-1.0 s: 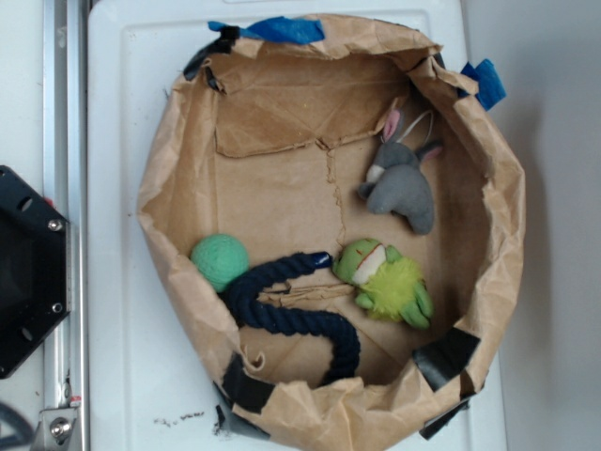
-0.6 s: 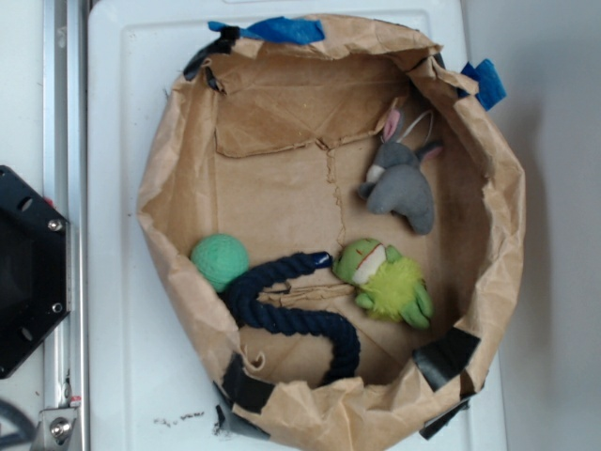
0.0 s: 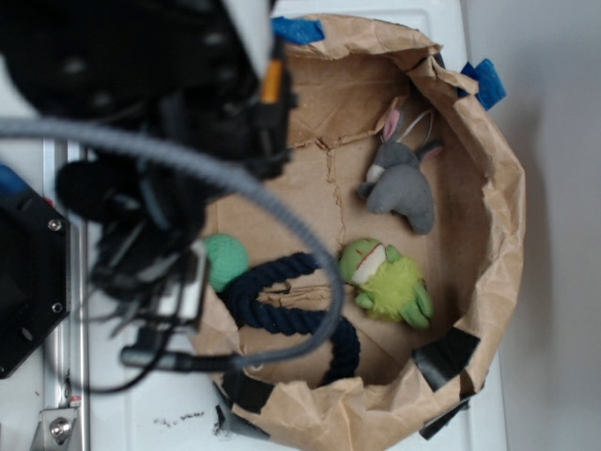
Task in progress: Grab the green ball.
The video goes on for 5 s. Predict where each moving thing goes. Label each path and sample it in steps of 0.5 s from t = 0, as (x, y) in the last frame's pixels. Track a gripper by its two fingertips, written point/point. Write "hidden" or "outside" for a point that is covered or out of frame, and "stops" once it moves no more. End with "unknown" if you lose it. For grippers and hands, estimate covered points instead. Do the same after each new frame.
dark blue rope: (295, 314) (295, 314) (295, 314) (295, 314) (295, 314) (295, 314) (295, 314) (295, 314) (296, 312) (300, 307) (302, 303)
robot's right gripper: (217, 143)/(195, 279) (240, 137)/(218, 244) (268, 147)/(260, 244) (273, 154)/(267, 248) (253, 172)/(234, 257) (238, 176)/(215, 259) (233, 201)/(207, 282) (241, 220)/(216, 301) (247, 226)/(221, 306) (251, 233)/(225, 308) (249, 240)/(229, 300)

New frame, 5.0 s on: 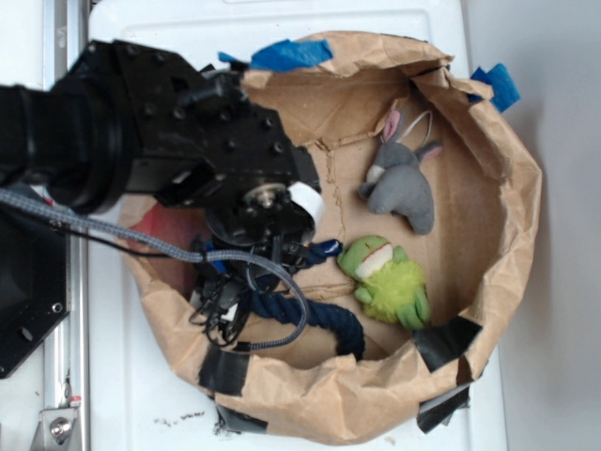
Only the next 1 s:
robot's right gripper: (249, 240)/(229, 300) (248, 238)/(232, 289) (269, 163)/(272, 227)

